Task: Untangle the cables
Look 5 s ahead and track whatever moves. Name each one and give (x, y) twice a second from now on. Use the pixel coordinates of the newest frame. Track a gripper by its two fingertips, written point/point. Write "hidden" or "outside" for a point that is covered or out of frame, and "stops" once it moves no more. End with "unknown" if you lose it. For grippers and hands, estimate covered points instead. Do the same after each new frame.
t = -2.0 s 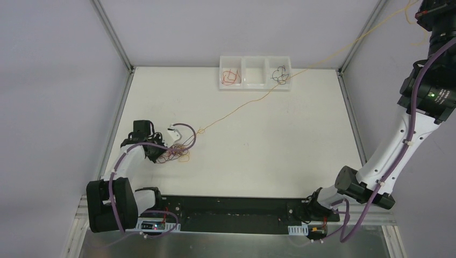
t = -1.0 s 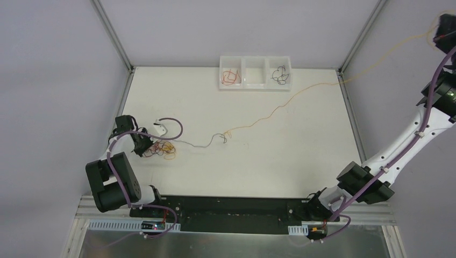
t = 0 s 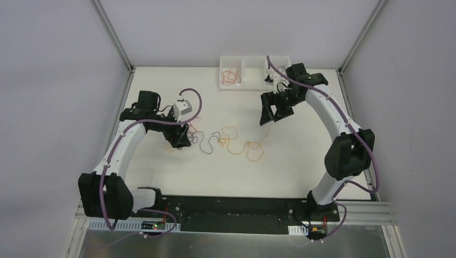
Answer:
yellow cable: (244, 144) (247, 145) (247, 145) (247, 145) (247, 145) (247, 145) (247, 145) (249, 143) (255, 140) (257, 143) (258, 145)
black cable: (200, 140) (198, 140) (199, 140) (202, 140) (202, 140) (201, 140) (200, 140) (199, 139) (188, 141) stops
robot's left gripper: (184, 132)/(191, 143) (200, 138)/(209, 142) (207, 140)/(215, 140) (212, 140)/(214, 140) (213, 141)/(213, 141) (212, 137)/(214, 137) (214, 136)/(219, 135) (210, 141)/(210, 141) (191, 141)/(191, 141) (189, 137)/(199, 136) (189, 128)/(199, 127)
robot's right gripper: (260, 124)/(273, 121) (229, 125)/(242, 123) (226, 126)/(230, 126) (227, 131)/(235, 131) (227, 125)/(238, 125) (230, 136)/(237, 133) (234, 135)/(235, 135) (243, 132)/(243, 132) (268, 130)/(268, 130) (261, 142)/(274, 134) (256, 142)/(264, 132)

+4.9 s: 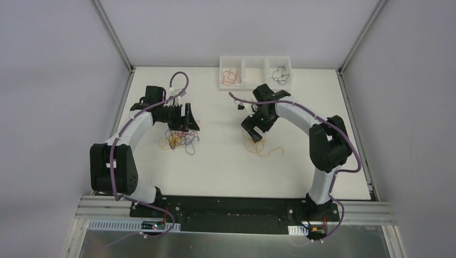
yellow cable: (259, 145) (257, 144) (259, 80) (255, 72) stops
black cable: (186, 140) (186, 140) (186, 140) (186, 140) (186, 140) (186, 140) (187, 140) (202, 137) (227, 138) (233, 138) (247, 127)
red cable: (185, 132) (185, 132) (185, 132) (185, 132) (185, 132) (185, 132) (186, 132) (205, 131) (226, 130) (227, 130) (223, 129)
yellow cable: (172, 142) (172, 142) (172, 142) (172, 142) (172, 142) (172, 142) (172, 142) (193, 141) (216, 143) (219, 145) (212, 144)
black cable: (176, 138) (176, 138) (176, 138) (176, 138) (176, 138) (176, 138) (177, 138) (197, 137) (218, 137) (219, 139) (213, 137)
robot's left gripper: (189, 129)/(199, 128) (189, 126)/(199, 125) (187, 124)/(199, 122) (185, 123)/(200, 119) (186, 123)/(200, 119) (178, 120)/(194, 121) (158, 136)/(175, 142) (197, 141)/(198, 141) (217, 142)/(217, 142) (222, 144)/(222, 144) (222, 144)/(222, 143)
robot's right gripper: (255, 142)/(265, 129) (258, 138)/(258, 138) (265, 74)/(265, 74) (265, 51)/(265, 51) (259, 60)/(262, 59) (252, 68)/(270, 62) (268, 91)/(286, 87) (268, 121)/(285, 121) (250, 143)/(264, 145) (231, 141)/(241, 144) (240, 145)/(240, 145)

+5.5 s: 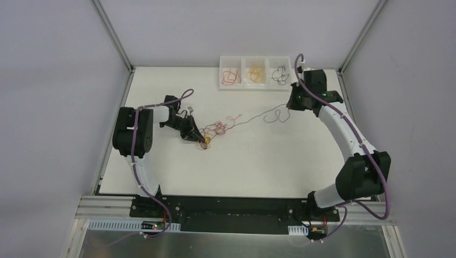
black cable: (261, 116) (273, 91) (301, 58) (344, 39) (318, 39) (295, 41) (297, 39) (287, 44) (281, 55) (279, 76) (279, 76)
red cable: (219, 128) (220, 126) (221, 126) (214, 130) (213, 129) (214, 129) (214, 130) (214, 130) (214, 130) (214, 129) (229, 128)
yellow cable: (204, 143) (202, 144) (199, 145) (195, 145) (199, 145) (198, 145) (198, 145) (197, 146) (197, 146) (199, 141) (222, 147)
black cable: (207, 135) (207, 135) (204, 135) (199, 136) (202, 135) (202, 135) (202, 136) (200, 137) (200, 137) (203, 133) (221, 135)
robot's left gripper: (204, 140)/(205, 140) (198, 144)/(199, 143) (197, 145)/(197, 145) (194, 143)/(194, 143) (199, 143)/(200, 143) (198, 143)/(199, 143) (197, 144)/(198, 144) (196, 145)/(196, 145) (196, 145)/(196, 145) (200, 139)/(201, 139) (217, 143)/(221, 144)
robot's right gripper: (287, 106)/(287, 106) (326, 52)/(326, 52) (341, 28)/(341, 28) (362, 20)/(362, 20) (340, 24)/(340, 24) (316, 21)/(316, 21) (308, 18)/(308, 18) (301, 28)/(301, 28) (294, 36)/(294, 36) (287, 53)/(295, 56) (283, 83)/(295, 87)

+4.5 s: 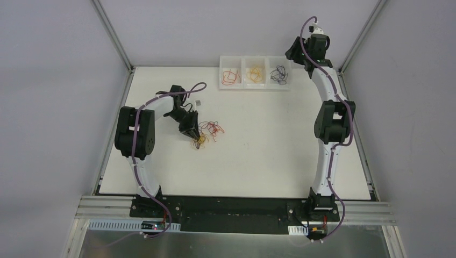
red cable: (214, 129) (229, 128) (228, 130) (227, 130) (227, 130) (225, 131) (239, 130) (270, 121) (294, 103) (290, 67) (263, 47)
yellow cable: (199, 141) (222, 147) (221, 148) (220, 148) (220, 148) (220, 148) (219, 149) (207, 149) (198, 149) stops
black cable: (203, 133) (221, 135) (218, 137) (217, 138) (217, 138) (217, 138) (216, 138) (200, 141) (190, 142) stops
robot's left gripper: (200, 139)/(200, 139) (218, 143)/(221, 143) (195, 134)/(202, 133) (208, 126)/(215, 127) (212, 134)/(215, 133) (213, 135)/(214, 135) (213, 136)/(213, 136) (193, 138)/(193, 138) (181, 141)/(181, 141) (181, 140)/(181, 140) (188, 141)/(188, 141)
robot's right gripper: (287, 53)/(295, 56) (283, 81)/(295, 86) (253, 124)/(262, 127) (230, 131)/(241, 133) (223, 127)/(233, 128) (228, 132)/(228, 132) (247, 131)/(247, 131) (290, 122)/(290, 122) (311, 91)/(311, 91) (303, 48)/(303, 48) (276, 23)/(276, 23)

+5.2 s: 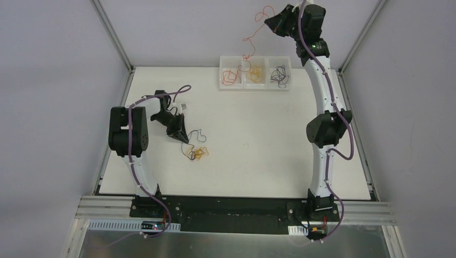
red cable: (252, 43) (242, 45) (234, 63) (231, 68) (231, 70) (230, 73) stops
yellow cable: (198, 153) (198, 153) (199, 154) (201, 154) (211, 153) (221, 152) (226, 153) (228, 149) (252, 135) (307, 121) (315, 94)
black cable: (193, 143) (193, 143) (194, 144) (197, 145) (205, 144) (214, 144) (220, 143) (218, 143) (201, 139) (181, 134) (183, 135)
robot's left gripper: (188, 141)/(188, 141) (189, 142)/(189, 142) (189, 143)/(190, 143) (189, 144)/(190, 144) (197, 145)/(197, 145) (222, 129)/(222, 129) (213, 143)/(213, 143) (212, 144)/(213, 144) (187, 141)/(187, 141) (164, 140)/(164, 140) (167, 139)/(167, 139)
robot's right gripper: (266, 21)/(266, 21) (253, 25)/(253, 25) (242, 48)/(242, 48) (233, 67)/(234, 67) (227, 74)/(240, 75) (253, 113)/(265, 111) (236, 149)/(245, 144) (235, 147)/(236, 147) (280, 127)/(280, 127) (334, 116)/(334, 116) (337, 85)/(337, 85)

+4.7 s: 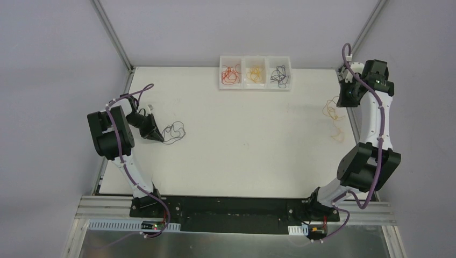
yellow cable: (333, 118) (303, 77) (284, 49) (270, 45) (265, 42) (259, 54) (254, 73) stops
black cable: (174, 133) (189, 137) (204, 137) (210, 137) (210, 137) (210, 137) (210, 137) (212, 139) (225, 138) (228, 139) (231, 137)
robot's left gripper: (163, 140)/(163, 140) (179, 140)/(179, 140) (194, 137)/(195, 137) (200, 139)/(200, 138) (200, 138)/(200, 138) (200, 139)/(201, 138) (200, 139)/(201, 139) (201, 139)/(201, 139) (215, 138)/(215, 138) (220, 141)/(220, 141) (221, 140)/(222, 140)
robot's right gripper: (338, 105)/(338, 105) (327, 62)/(327, 62) (293, 36)/(293, 36) (279, 32)/(279, 32) (275, 26)/(275, 26) (269, 36)/(269, 36) (263, 67)/(263, 67) (255, 69)/(267, 71) (255, 104)/(270, 102) (222, 146)/(234, 134) (221, 145)/(228, 137)

